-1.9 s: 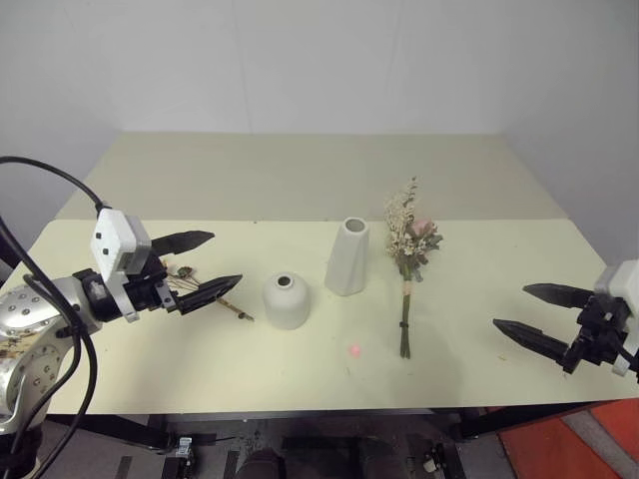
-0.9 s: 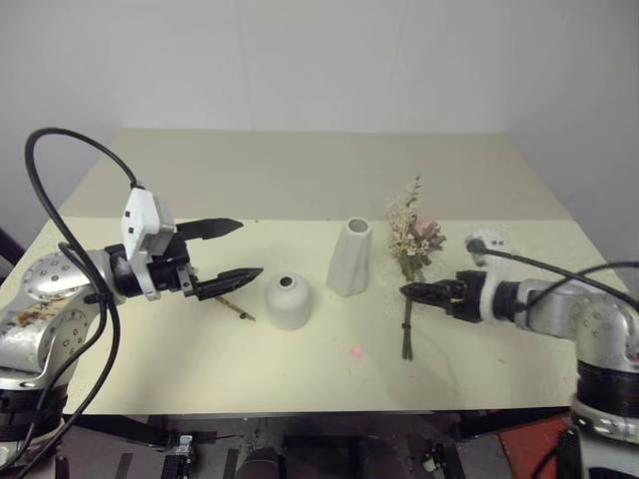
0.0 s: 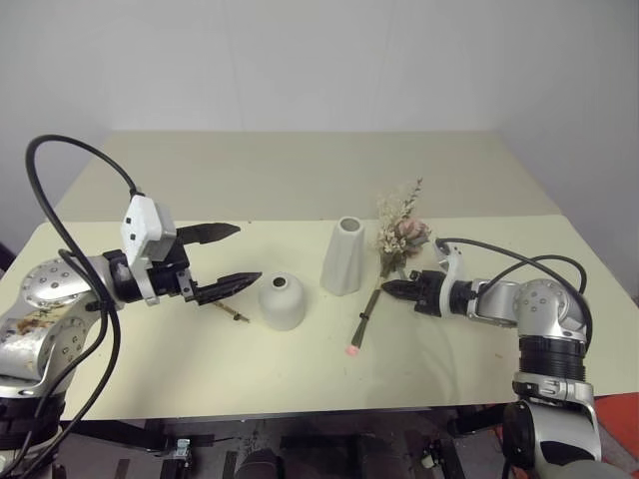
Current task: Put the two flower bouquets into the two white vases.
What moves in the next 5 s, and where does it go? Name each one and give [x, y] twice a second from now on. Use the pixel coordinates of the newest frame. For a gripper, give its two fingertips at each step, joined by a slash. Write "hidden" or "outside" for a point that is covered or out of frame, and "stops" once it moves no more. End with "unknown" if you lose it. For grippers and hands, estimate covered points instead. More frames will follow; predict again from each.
pink rose bouquet: [393, 254] [391, 253] [391, 253] [400, 238] [411, 174] [396, 94] [382, 70] [372, 82] [361, 93] [363, 114] [366, 130]
left gripper: [241, 229]/[263, 273] [238, 221]/[259, 265] [234, 226]/[257, 269] [234, 223]/[257, 267] [243, 219]/[262, 264] [255, 217]/[267, 261] [257, 215]/[268, 260] [256, 216]/[268, 261] [256, 217]/[268, 261] [240, 227]/[250, 263] [222, 241]/[230, 265]
right gripper: [380, 286]/[385, 289] [396, 288]/[402, 293] [367, 276]/[376, 280] [380, 272]/[385, 276] [389, 220]/[392, 225] [369, 137]/[368, 143] [351, 120]/[350, 125] [344, 142]/[343, 147] [336, 164]/[335, 169] [359, 190]/[355, 207] [387, 211]/[379, 241]

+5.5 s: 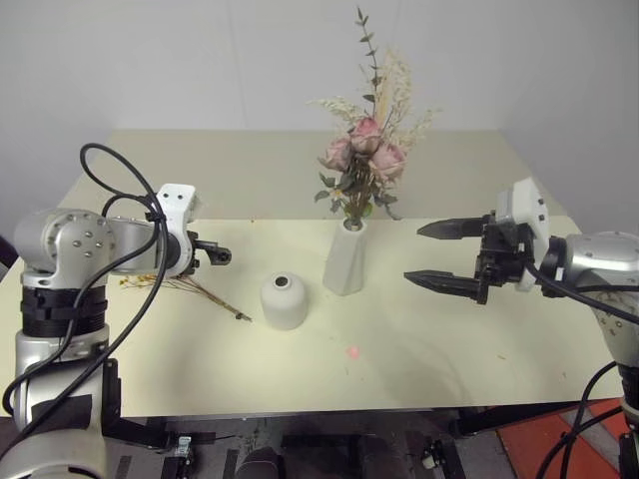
yellow and orange flower bouquet: [182, 284] [182, 284] [182, 284] [185, 283] [192, 272] [188, 239] [199, 133] [246, 111] [280, 154] [294, 177] [295, 197]
left gripper: [205, 255]/[210, 267] [182, 263]/[186, 279] [195, 267]/[196, 286] [212, 275]/[203, 294] [211, 285]/[206, 292] [198, 268]/[196, 272] [213, 188]/[212, 192] [254, 185]/[254, 190] [278, 221]/[280, 226] [291, 232]/[292, 236] [293, 245]/[294, 249]
right gripper: [416, 232]/[403, 274] [424, 237]/[412, 280] [427, 239]/[417, 281] [428, 243]/[418, 285] [432, 242]/[422, 285] [434, 242]/[423, 285] [433, 245]/[423, 288] [432, 251]/[425, 293] [427, 256]/[422, 299] stops

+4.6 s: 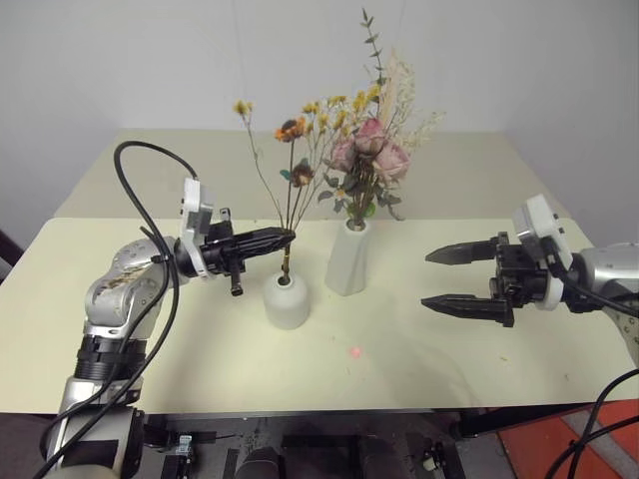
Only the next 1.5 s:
yellow and orange flower bouquet: [297, 181] [295, 202] [295, 237] [295, 237]
left gripper: [294, 233]/[295, 237] [293, 249]/[294, 252] [288, 249]/[294, 263] [219, 243]/[234, 279]

